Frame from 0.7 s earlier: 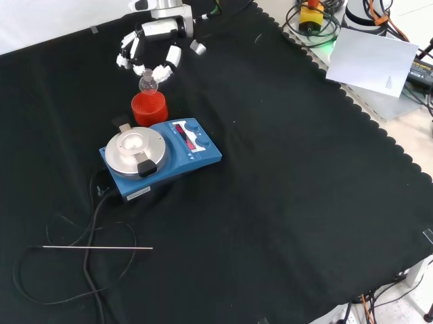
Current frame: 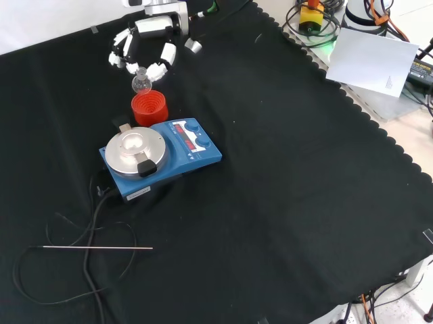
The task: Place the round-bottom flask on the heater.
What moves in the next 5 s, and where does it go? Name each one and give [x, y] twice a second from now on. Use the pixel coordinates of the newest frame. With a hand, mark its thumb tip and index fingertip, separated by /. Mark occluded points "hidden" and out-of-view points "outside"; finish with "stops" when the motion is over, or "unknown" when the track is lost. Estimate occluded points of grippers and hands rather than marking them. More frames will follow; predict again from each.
clear round-bottom flask: [141, 82] [135, 91] [131, 102] [131, 116] [133, 130] [134, 137] stops
white robot hand: [149, 75]/[135, 70] [144, 84]/[128, 79] [140, 93]/[123, 89] [140, 108]/[124, 104] [142, 120]/[125, 118] [144, 126]/[126, 125] [145, 129]/[127, 128] [143, 128]/[127, 126] [139, 124]/[127, 122] [141, 119]/[121, 116] [143, 113]/[113, 110]

